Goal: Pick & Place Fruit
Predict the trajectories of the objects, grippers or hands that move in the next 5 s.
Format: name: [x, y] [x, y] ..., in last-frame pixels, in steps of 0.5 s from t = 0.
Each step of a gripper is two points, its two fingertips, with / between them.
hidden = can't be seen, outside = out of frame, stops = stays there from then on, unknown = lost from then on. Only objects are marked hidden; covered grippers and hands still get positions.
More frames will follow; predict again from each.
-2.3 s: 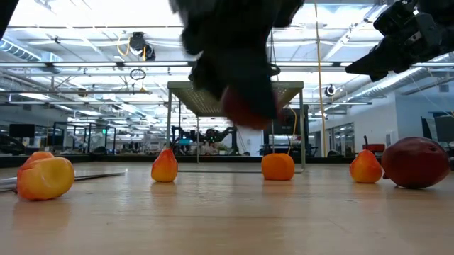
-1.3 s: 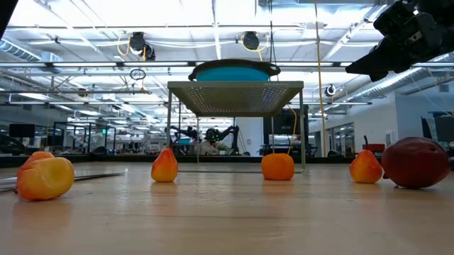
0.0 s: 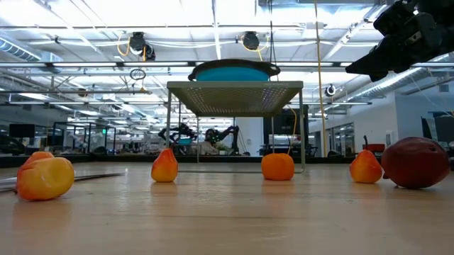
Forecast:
small red apple: hidden hidden [125, 9] [135, 16] [156, 19] hidden hidden hidden hidden hidden [188, 23]
robot's left gripper: outside outside [137, 7]/[148, 7] [136, 47]/[144, 45] [172, 27]/[173, 12] outside outside outside outside [181, 8]/[185, 1] [197, 26]/[203, 21]

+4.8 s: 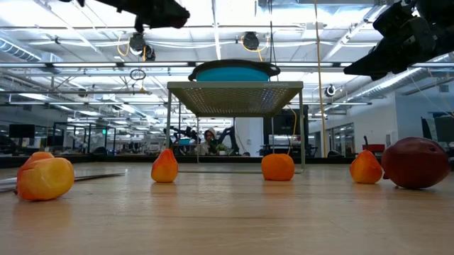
small red apple: [175, 18] [207, 30] hidden hidden hidden hidden hidden hidden hidden hidden hidden
robot's left gripper: [184, 21]/[190, 15] [214, 34]/[221, 30] [231, 56]/[238, 54] [227, 73]/[234, 71] [226, 77]/[233, 75] [226, 81]/[234, 79] [224, 78]/[235, 75] [214, 28]/[224, 21] [211, 11]/[217, 4] [214, 6]/[215, 4] [217, 20]/[217, 20]
robot's right gripper: [344, 72]/[344, 72] [345, 72]/[345, 72] [345, 72]/[345, 72] [345, 73]/[345, 73] [345, 73]/[345, 73] [345, 73]/[345, 73] [345, 73]/[345, 73] [345, 72]/[345, 72] [345, 72]/[345, 72] [345, 72]/[345, 72] [353, 64]/[353, 64]

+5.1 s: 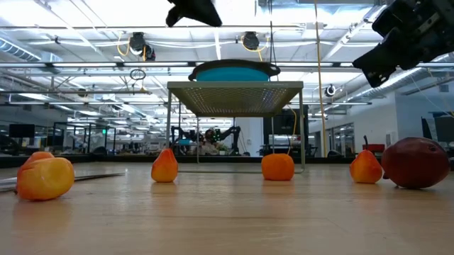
robot's left gripper: [222, 23]/[222, 23] [222, 20]/[222, 20] [182, 12]/[182, 11] [154, 14]/[154, 14] [136, 30]/[136, 29] [125, 41]/[125, 40] [117, 41]/[117, 40] [108, 32]/[108, 31] stops
robot's right gripper: [354, 65]/[354, 65] [351, 46]/[351, 46] [340, 37]/[340, 37] [339, 26]/[339, 26] [351, 10]/[351, 10] [367, 0]/[367, 0] [391, 8]/[391, 8] [415, 45]/[415, 45] [423, 51]/[417, 56] [415, 49]/[397, 68] [417, 46]/[397, 68]

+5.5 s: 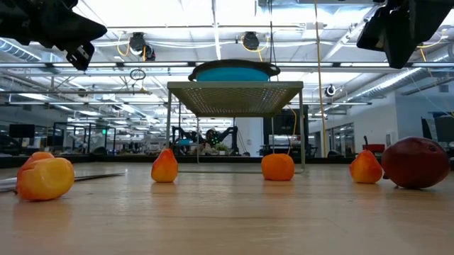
robot's left gripper: [106, 30]/[105, 29] [106, 30]/[105, 29] [108, 43]/[107, 42] [107, 49]/[107, 48] stops
robot's right gripper: [416, 46]/[396, 68] [419, 43]/[395, 70] [426, 35]/[389, 80] [436, 43]/[394, 92] [423, 48]/[390, 93] [431, 97]/[397, 124] [427, 128]/[397, 143] [421, 134]/[393, 147] [429, 153]/[400, 160] [419, 151]/[392, 158] [414, 151]/[387, 157]

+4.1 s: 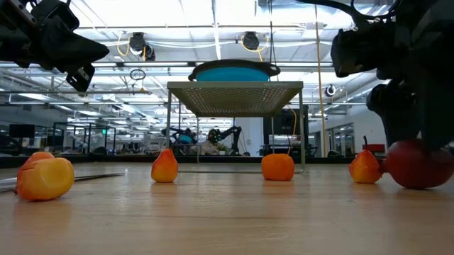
dark red pomegranate: [419, 164] [417, 164] [416, 164] [416, 164] [416, 164] [414, 164] [419, 129] [425, 94] [427, 60] [399, 33] [345, 20]
robot's right gripper: [425, 150]/[397, 159] [412, 151]/[387, 157] [416, 155]/[387, 160] [431, 173]/[398, 176] [429, 173]/[397, 175] [421, 171]/[396, 174] [419, 172]/[400, 174] outside/[441, 153] [446, 51]/[428, 85] [402, 19]/[396, 57] [353, 15]/[339, 47]

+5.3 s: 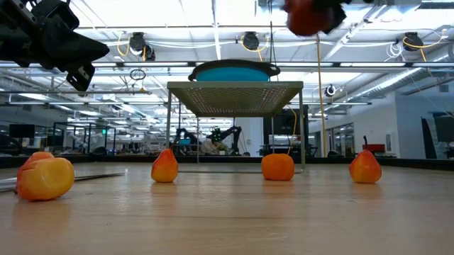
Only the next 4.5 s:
dark red pomegranate: [308, 14] hidden hidden hidden hidden hidden hidden [266, 0] stops
robot's right gripper: [314, 13]/[300, 34] outside outside outside outside outside outside/[248, 1] outside outside/[268, 1] outside/[264, 8]

